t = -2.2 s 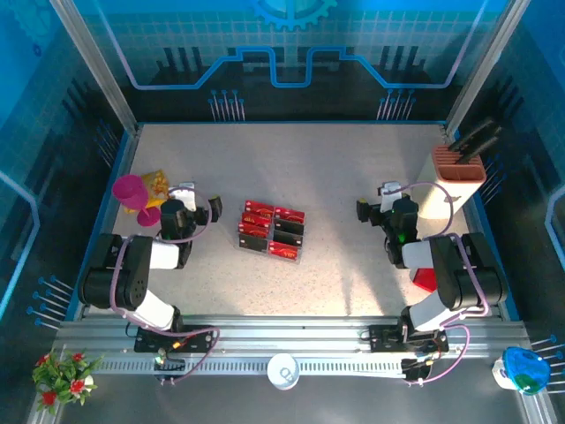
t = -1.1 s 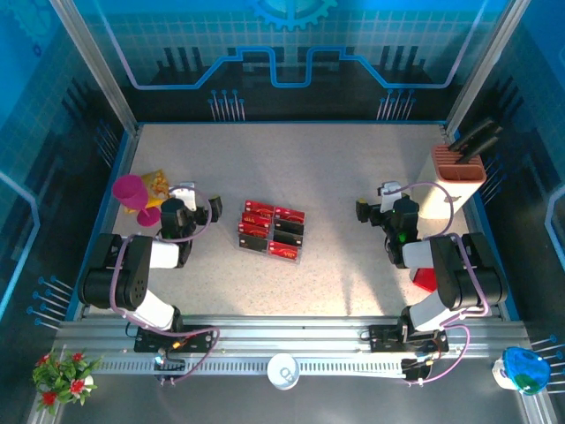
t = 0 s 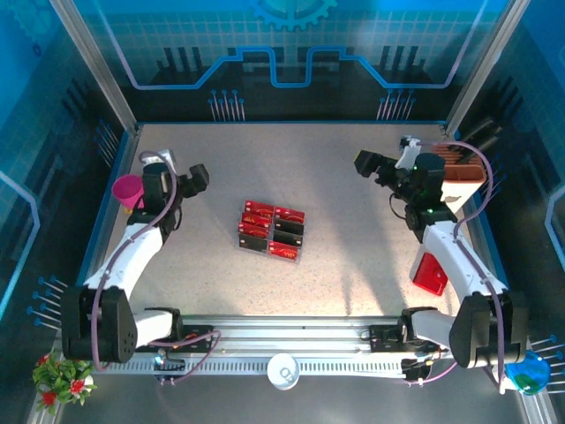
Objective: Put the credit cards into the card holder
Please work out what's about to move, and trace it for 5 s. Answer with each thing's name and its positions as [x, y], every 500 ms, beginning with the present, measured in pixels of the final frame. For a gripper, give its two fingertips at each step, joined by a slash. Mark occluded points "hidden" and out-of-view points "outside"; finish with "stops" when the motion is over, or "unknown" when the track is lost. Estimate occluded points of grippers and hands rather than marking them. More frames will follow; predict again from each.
red card holder wallet: [431, 275] [431, 275] [431, 275] [431, 275] [431, 275] hidden [431, 275] [431, 275] [431, 275] [423, 269] [415, 264]
clear stand with red and black cards: [271, 231] [271, 231] [271, 231] [271, 231] [274, 223] [278, 208] [280, 201] stops
robot's left gripper: [170, 179]/[199, 169] [193, 235]/[222, 222] [195, 264]/[226, 254] [202, 259]/[233, 252] [207, 250]/[237, 244] [217, 231]/[246, 227] [217, 229]/[247, 224] [220, 220]/[250, 214] [225, 210]/[255, 204] stops
robot's right gripper: [359, 153]/[382, 159] [308, 218]/[334, 214] [294, 264]/[319, 248] [298, 267]/[322, 249] [299, 251]/[325, 235] [306, 232]/[333, 220] [315, 221]/[344, 211] [367, 222]/[400, 226] [414, 248]/[440, 270] [424, 263]/[446, 289] [413, 257]/[433, 278]

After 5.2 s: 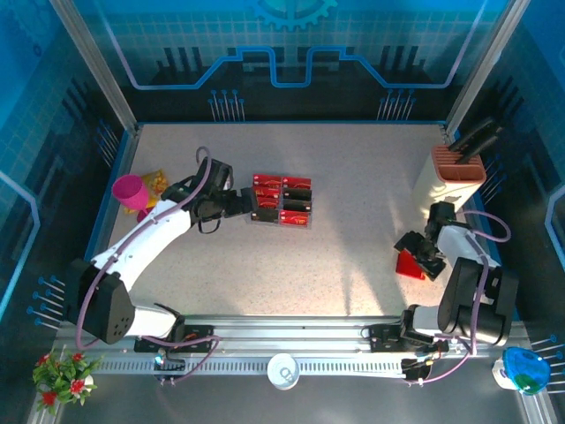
red card holder wallet: [412, 261] [377, 243] [365, 237] [365, 237] [365, 237] [363, 235] [361, 233] [361, 233] [359, 231] [351, 221] [348, 209]
robot's left gripper: [220, 210]/[251, 203] [224, 210]/[255, 203] [241, 209]/[271, 205] [257, 207]/[287, 204] [261, 207]/[290, 205] [265, 206]/[295, 204] [267, 206]/[296, 204] [268, 205]/[298, 203] [269, 205]/[298, 204] [269, 206]/[298, 204] [276, 193]/[305, 190]
robot's right gripper: [401, 252]/[422, 271] [358, 230]/[382, 244] [370, 234]/[386, 246] [370, 239]/[382, 249] [375, 241]/[386, 252] [371, 237]/[381, 246] [364, 236]/[375, 246] [365, 237]/[375, 247] [365, 239]/[373, 246] [358, 235]/[358, 235] [358, 208]/[359, 209]

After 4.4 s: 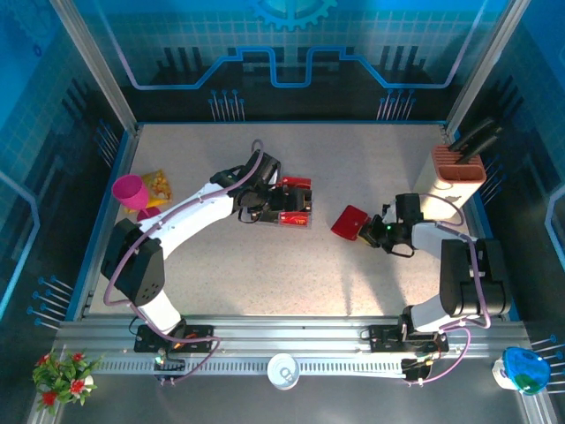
red card holder wallet: [350, 223] [352, 216] [331, 180] [311, 143] [289, 143] [285, 149] [286, 148] [285, 149] [287, 193] [288, 204] [288, 204]
robot's left gripper: [269, 206]/[298, 204] [272, 198]/[302, 196] [274, 185]/[299, 172] [279, 156]/[292, 131] [290, 146]/[293, 116] [288, 139]/[287, 113] [288, 135]/[287, 121] [288, 137]/[287, 123] [287, 140]/[288, 122] [284, 152]/[289, 134] [258, 180]/[277, 173]
robot's right gripper: [359, 235]/[359, 236] [358, 217]/[359, 217] [346, 186]/[346, 186] [319, 151]/[319, 151] [296, 145]/[296, 145] [297, 158]/[297, 158] [302, 159]/[302, 160] [303, 160]/[304, 161] [305, 160]/[305, 160] [306, 169]/[307, 170] [309, 196]/[317, 199]

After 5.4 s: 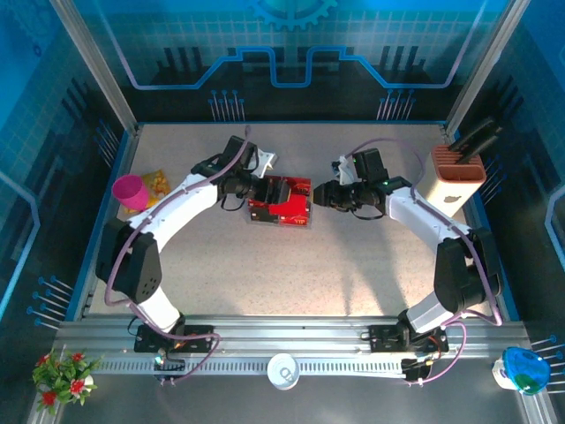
red card holder wallet: [288, 204] [288, 204] [290, 204] [293, 203] [294, 200] [287, 180] [289, 170] [289, 153] [289, 143] [293, 143] [313, 151]
robot's left gripper: [267, 191]/[287, 196] [266, 194]/[285, 200] [269, 197]/[283, 202] [276, 197]/[279, 199] [280, 195]/[280, 195] [278, 182]/[278, 182] [279, 170]/[280, 170] [279, 148]/[280, 148] [280, 144]/[280, 144] [278, 148]/[282, 146] [253, 151]/[277, 137]
robot's right gripper: [312, 200]/[320, 203] [314, 205]/[323, 207] [316, 207]/[324, 209] [317, 207]/[324, 209] [317, 206]/[324, 208] [319, 188]/[326, 190] [314, 172]/[320, 177] [312, 148]/[315, 161] [301, 143]/[299, 157] [299, 139]/[299, 140] [328, 127]/[328, 127]

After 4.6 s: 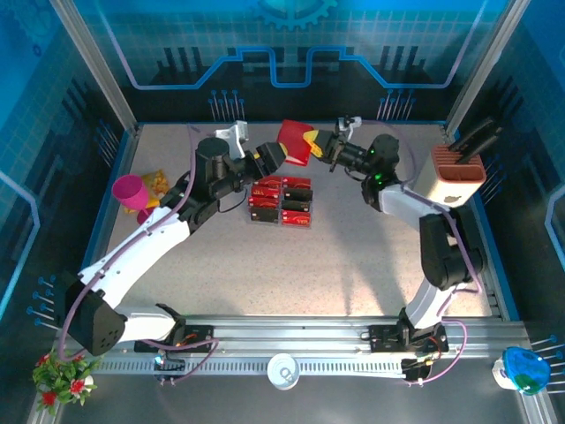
red card holder wallet: [294, 142] [320, 155] [316, 165] [308, 171] [305, 167] [298, 161] [296, 154] [299, 152] [300, 153] [301, 149] [292, 146]
robot's left gripper: [270, 156]/[285, 149] [252, 149]/[276, 133] [277, 166]/[298, 143] [287, 174]/[307, 152] [295, 166]/[299, 161] [290, 159]/[291, 158] [289, 147]/[290, 146] [293, 146]/[294, 145] [292, 147]/[293, 146] [258, 138]/[270, 124] [255, 141]/[260, 121]
robot's right gripper: [305, 138]/[305, 139] [327, 145]/[328, 145] [322, 181]/[323, 181] [301, 173]/[301, 173] [298, 173]/[298, 172] [334, 168]/[352, 157] [326, 168]/[339, 169] [321, 156]/[327, 163] [319, 145]/[319, 145] [322, 141]/[322, 141] [310, 140]/[310, 140]

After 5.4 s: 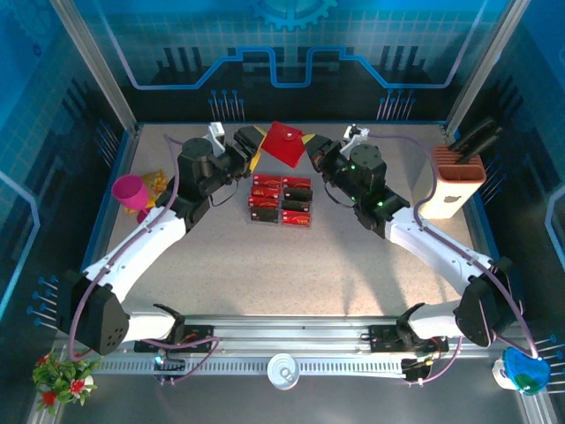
red card holder wallet: [284, 144] [282, 145] [278, 145] [270, 146] [278, 155] [278, 160] [282, 164] [285, 159] [286, 156] [286, 153] [286, 148]
robot's left gripper: [259, 151]/[265, 134] [259, 156]/[265, 139] [266, 146]/[267, 139] [259, 144]/[259, 143] [270, 148]/[271, 147] [271, 153]/[272, 152] [275, 156]/[276, 155] [276, 152]/[277, 151] [276, 151]/[276, 150] [276, 146]/[276, 144] [276, 139]/[276, 138]
robot's right gripper: [306, 139]/[306, 139] [305, 139]/[305, 139] [298, 142]/[298, 142] [313, 150]/[319, 158] [290, 152]/[304, 151] [280, 164]/[291, 160] [318, 168]/[319, 168] [324, 157]/[339, 163] [298, 148]/[310, 154] [305, 155]/[312, 161] [311, 149]/[314, 157]

